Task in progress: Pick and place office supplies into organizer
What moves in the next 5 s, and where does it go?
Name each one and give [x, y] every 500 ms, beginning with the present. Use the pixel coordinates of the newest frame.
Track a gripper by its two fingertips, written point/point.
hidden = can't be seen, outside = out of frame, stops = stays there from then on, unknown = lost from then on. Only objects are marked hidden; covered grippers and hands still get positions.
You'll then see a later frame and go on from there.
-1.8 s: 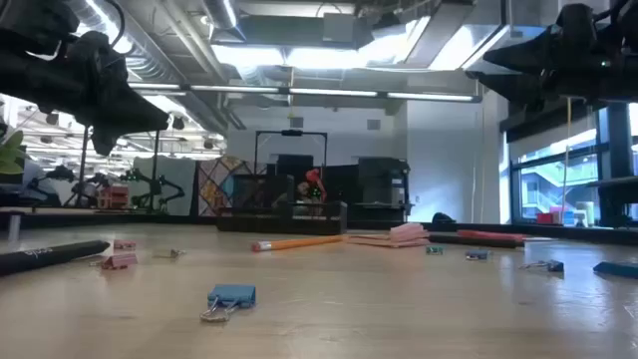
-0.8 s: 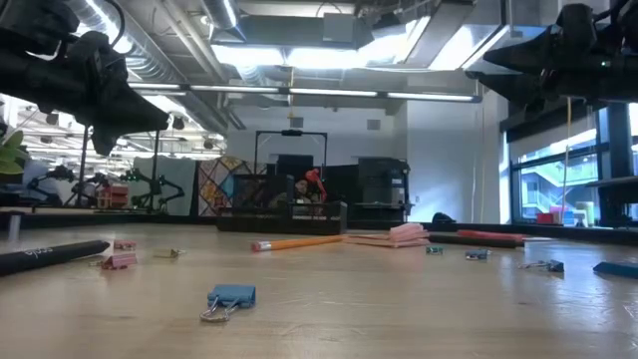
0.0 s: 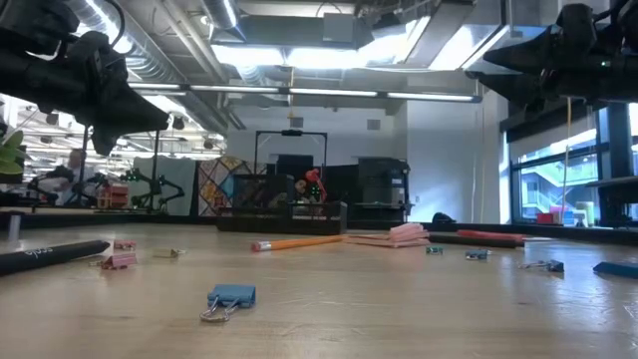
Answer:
robot's left gripper: [168, 127]/[168, 122] [168, 127]/[169, 122] [168, 127]/[168, 122] [168, 127]/[169, 122] [169, 127]/[169, 122] [169, 127]/[169, 122] [172, 119]/[172, 114] [173, 119]/[173, 102] [172, 94]/[171, 69] [179, 90]/[183, 65] [173, 70]/[202, 42]

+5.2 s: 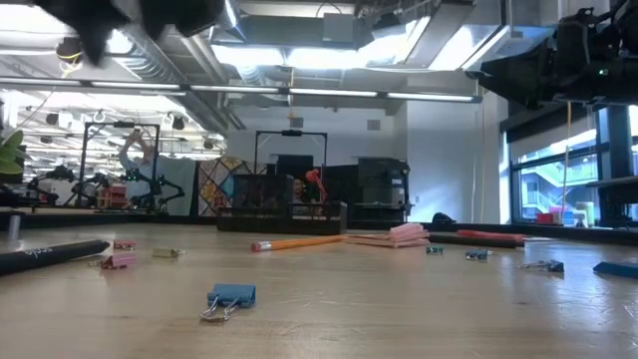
robot's left gripper: [92, 66]/[143, 45] outside/[79, 148] [38, 171]/[117, 171] [24, 208]/[106, 212] [12, 257]/[100, 263] [12, 257]/[98, 263] outside/[62, 283] outside/[63, 284] outside/[60, 286] outside/[37, 287] outside/[1, 288]

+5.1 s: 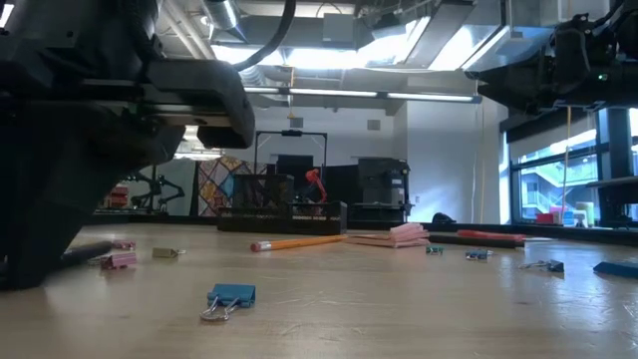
black pen: [52, 262] [75, 260] [101, 210] [166, 105] [244, 27] [270, 46] [270, 61] stops
pink binder clip: [118, 261] [132, 261] stops
robot's left gripper: outside outside outside/[8, 239] [224, 105]/[232, 100] [273, 35]/[278, 31] [267, 60]/[270, 58] [261, 75]/[263, 73] [260, 77]/[262, 75] stops
robot's right gripper: [478, 77]/[477, 90] [478, 77]/[476, 90] [478, 77]/[476, 90] [478, 77]/[476, 90] [479, 76]/[477, 88] [479, 76]/[477, 88] [481, 61]/[478, 83] [474, 12]/[469, 39] [384, 26]/[391, 47] [323, 29]/[334, 48] [311, 22]/[317, 38]

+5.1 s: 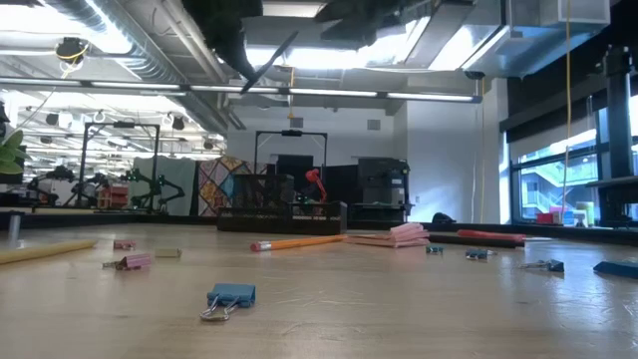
black pen: [269, 63] [263, 69] [266, 55] [268, 41] [269, 41] [271, 42] [269, 40] [271, 41] [272, 45] [273, 48] [274, 52]
robot's left gripper: [254, 82]/[254, 82] [254, 80]/[252, 82] [271, 58]/[269, 61] [280, 40]/[278, 43] [280, 40]/[278, 43] [280, 40]/[278, 43] [282, 38]/[276, 45] [275, 37]/[269, 48] [253, 54]/[248, 63] [231, 50]/[226, 59] [204, 37]/[209, 41]
robot's right gripper: [316, 16]/[322, 34] [319, 4]/[327, 33] [293, 31]/[301, 60] [286, 30]/[293, 60] [287, 35]/[290, 49] [288, 37]/[289, 44] [288, 34]/[289, 40] [288, 38]/[289, 44] [289, 46]/[290, 51] [291, 50]/[292, 55] [292, 53]/[293, 59]

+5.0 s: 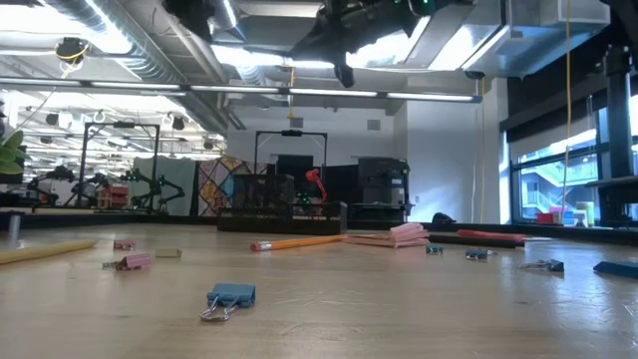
black pen: [274, 52] [276, 52] [278, 58] [269, 45] [266, 39] [266, 39] [266, 39] [266, 40] stops
robot's left gripper: [204, 37]/[209, 41] [232, 55]/[237, 47] [236, 47]/[235, 38] [236, 46]/[234, 35] [240, 33]/[237, 24] [239, 30]/[237, 26] [239, 30]/[238, 27] [240, 34]/[237, 25] stops
robot's right gripper: [292, 53]/[293, 59] [291, 56]/[293, 60] [291, 59]/[293, 64] [283, 47]/[285, 52] [282, 45]/[283, 50] [282, 46]/[284, 51] [282, 46]/[284, 50] [282, 47]/[284, 51] stops

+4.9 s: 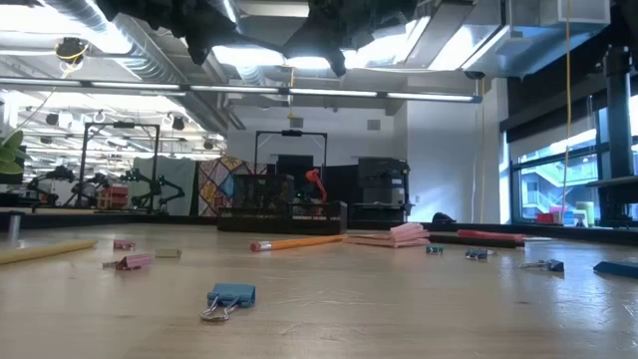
black pen: [268, 45] [268, 45] [268, 45] [269, 51] [271, 61] [257, 113] [258, 141] [250, 160] [248, 180] [250, 195] [250, 195]
robot's left gripper: [238, 37]/[236, 28] [237, 39]/[235, 30] [237, 35]/[236, 33] [237, 35]/[236, 32] [239, 45]/[239, 43] [241, 89]/[241, 88] [250, 119]/[250, 118] [245, 144]/[245, 143] [242, 152]/[243, 151] [232, 144]/[233, 142] [246, 55]/[247, 49]
robot's right gripper: [285, 51]/[286, 55] [285, 51]/[286, 55] [285, 51]/[286, 55] [285, 41]/[288, 61] [345, 100]/[357, 125] [349, 109]/[364, 130] [346, 108]/[361, 130] [346, 107]/[361, 129] [345, 107]/[360, 129] [345, 107]/[360, 129] [343, 103]/[350, 123]

